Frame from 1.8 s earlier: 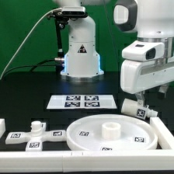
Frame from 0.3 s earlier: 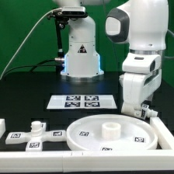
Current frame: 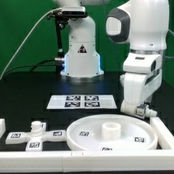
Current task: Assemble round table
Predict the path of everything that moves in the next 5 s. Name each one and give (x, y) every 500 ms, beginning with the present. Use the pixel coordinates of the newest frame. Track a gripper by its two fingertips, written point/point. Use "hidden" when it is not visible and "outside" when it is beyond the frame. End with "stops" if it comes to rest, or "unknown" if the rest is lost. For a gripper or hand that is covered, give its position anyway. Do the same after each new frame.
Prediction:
white cylindrical table leg: (138, 110) (136, 105) (130, 103) (130, 103) (135, 104) (137, 106) (137, 107) stops
gripper: (143, 114)/(147, 109) (143, 108)/(144, 104) (139, 105)/(134, 102) (142, 105)/(133, 102) (145, 104)/(134, 103) (144, 104)/(133, 103) (150, 105)/(127, 103) (148, 99)/(125, 96) (150, 95)/(133, 90) (147, 95)/(139, 90) (138, 94)/(147, 90)

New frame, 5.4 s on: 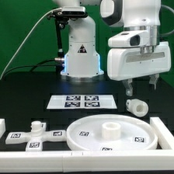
white cylindrical table leg: (138, 108) (138, 108) (138, 108) (138, 108) (138, 108) (138, 108) (138, 108) (138, 108) (138, 103) (137, 95) (133, 78)
gripper: (134, 95)/(150, 91) (132, 95)/(156, 93) (126, 96)/(150, 93) (125, 95)/(150, 95) (129, 100)/(154, 102) (131, 101)/(155, 103) (129, 102)/(153, 105) (127, 105)/(150, 108) (131, 106)/(147, 108) (130, 91)/(146, 92) (129, 76)/(146, 76)

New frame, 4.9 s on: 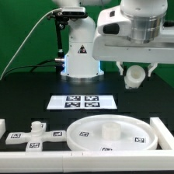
white cylindrical table leg: (135, 77) (129, 84) (115, 84) (105, 84) (107, 95) (110, 103) (112, 104) (114, 105) (113, 107) (112, 110) (112, 109)
gripper: (128, 75)/(145, 75) (120, 80)/(139, 77) (118, 79)/(137, 77) (96, 74)/(115, 73) (99, 85)/(118, 85) (101, 93)/(120, 92) (101, 94)/(120, 93) (105, 95)/(124, 94) (104, 96)/(123, 96) (102, 100)/(121, 99) (96, 99)/(125, 98)

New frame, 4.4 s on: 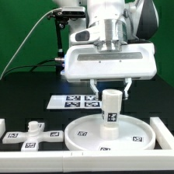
gripper: (102, 100)/(121, 99) (97, 101)/(125, 100) (103, 99)/(133, 96) (101, 104)/(130, 99) (94, 104)/(124, 100) (101, 103)/(119, 102) (106, 102)/(118, 105) (108, 102)/(118, 106) (99, 103)/(126, 103) (99, 106)/(128, 101) (100, 107)/(122, 102)

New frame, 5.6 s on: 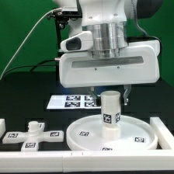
gripper: (101, 105)/(120, 104) (103, 104)/(116, 106) (101, 102)/(126, 105) (100, 104)/(130, 102) (102, 106)/(128, 101) (106, 106)/(124, 101) (104, 105)/(123, 104) (101, 104)/(119, 105) (106, 103)/(115, 107) (103, 102)/(121, 106) (100, 104)/(127, 105)

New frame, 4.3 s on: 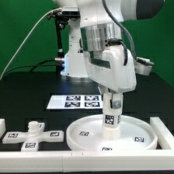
gripper: (107, 103)/(114, 107) (101, 103)/(126, 106) (101, 105)/(132, 103) (105, 106)/(130, 101) (108, 108)/(123, 100) (104, 107)/(111, 102) (102, 106)/(113, 102) (107, 107)/(112, 106) (110, 106)/(110, 106) (106, 104)/(113, 102) (96, 105)/(117, 98)

